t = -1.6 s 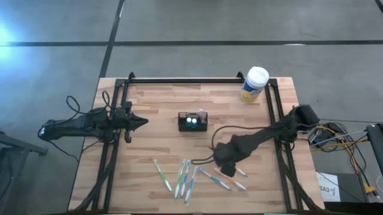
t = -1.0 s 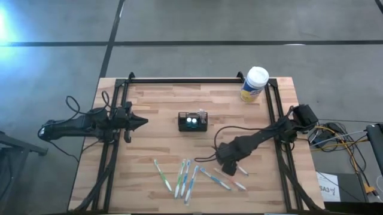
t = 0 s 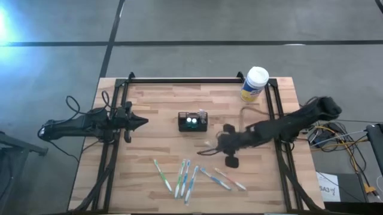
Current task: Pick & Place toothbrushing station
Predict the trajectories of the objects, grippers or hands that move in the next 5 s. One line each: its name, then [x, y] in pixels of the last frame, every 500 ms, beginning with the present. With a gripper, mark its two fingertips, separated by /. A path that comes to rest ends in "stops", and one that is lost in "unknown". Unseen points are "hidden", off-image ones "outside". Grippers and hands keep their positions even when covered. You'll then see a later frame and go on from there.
pink toothbrush: [220, 151] [229, 143] [238, 135] [242, 133] [243, 126] [223, 116] [206, 117] [203, 117] stops
robot's right gripper: [216, 150]/[216, 149] [229, 140]/[229, 139] [241, 135]/[240, 135] [244, 134]/[244, 133] [246, 126]/[246, 125] [226, 114]/[226, 114] [204, 116]/[204, 116] [208, 115]/[208, 115] [204, 115]/[204, 115] [204, 116]/[204, 116] [203, 121]/[203, 121]

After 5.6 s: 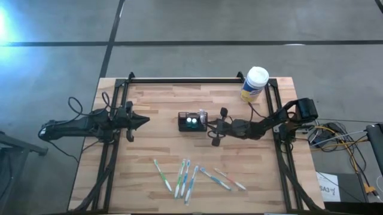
robot's left gripper: [151, 120]/[151, 120] [151, 120]/[151, 121] [151, 120]/[151, 121] [151, 120]/[151, 121] [150, 119]/[151, 120] [157, 133]/[157, 133] [165, 167]/[165, 167] [206, 171]/[206, 171] [168, 168]/[168, 168] [157, 179]/[158, 180] [155, 172]/[165, 176]
robot's right gripper: [203, 122]/[203, 122] [203, 124]/[204, 119] [216, 125]/[216, 120] [239, 121]/[239, 121] [241, 123]/[241, 123] [239, 124]/[239, 124] [236, 127]/[236, 127] [236, 129]/[236, 129] stops

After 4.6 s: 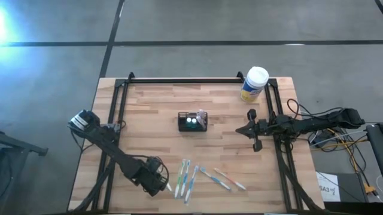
green toothbrush: [163, 176] [163, 176] [160, 166] [157, 154] [161, 133] [171, 109] [180, 106] [183, 109] [183, 112] stops
robot's left gripper: [155, 179]/[159, 182] [155, 169]/[165, 174] [156, 167]/[160, 170] [163, 156]/[163, 156] [166, 127]/[166, 127] [170, 106]/[170, 106] [180, 100]/[180, 100] [184, 104]/[184, 104] [185, 108]/[185, 108] [185, 106]/[185, 109] [182, 96]/[182, 106]

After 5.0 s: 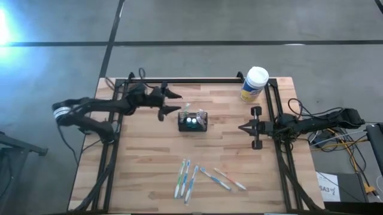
green toothbrush: [180, 179] [180, 179] [180, 179] [180, 179] [180, 179] [178, 179] [169, 165] [178, 143] [167, 113] [181, 108] [185, 109]
robot's left gripper: [182, 96]/[182, 106] [175, 125]/[175, 126] [178, 159]/[178, 160] [180, 165]/[184, 172] [179, 164]/[184, 171] [180, 166]/[183, 173] [176, 167]/[176, 167] [180, 142]/[180, 142] [163, 103]/[163, 103] [182, 100]/[182, 100] [185, 104]/[185, 104]

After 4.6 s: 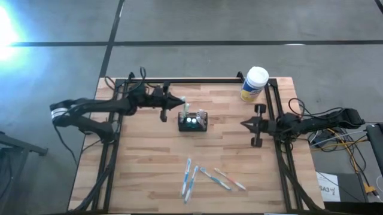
green toothbrush: [184, 107] [185, 110] stops
blue toothbrush: [186, 177] [186, 177] [186, 177] [186, 177] [186, 177] [186, 177] [186, 177] [186, 177] [180, 175] [172, 171] [166, 169]
robot's left gripper: [185, 100]/[185, 100] [185, 105]/[185, 105] [186, 108]/[186, 108] [187, 110]/[187, 110] [186, 104]/[186, 112] [171, 100]/[170, 110] [164, 132]/[164, 132] [178, 161]/[179, 162] [186, 163]/[190, 171] [181, 159]/[186, 167] [172, 158]/[174, 168]

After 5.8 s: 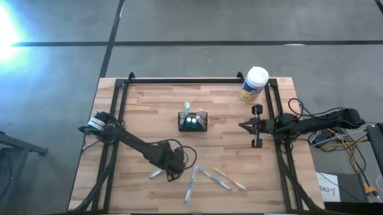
blue toothbrush: [166, 168] [166, 162] [166, 144] [164, 125] [174, 122] [183, 120] [187, 119] [184, 119] stops
robot's left gripper: [172, 161]/[174, 169] [173, 163]/[174, 164] [176, 146]/[176, 146] [162, 119]/[162, 119] [174, 118]/[174, 118] [186, 117]/[186, 117] [191, 116]/[191, 116] [189, 111]/[189, 111] [187, 113]/[187, 113] [185, 115]/[186, 117] [184, 113]/[184, 123]

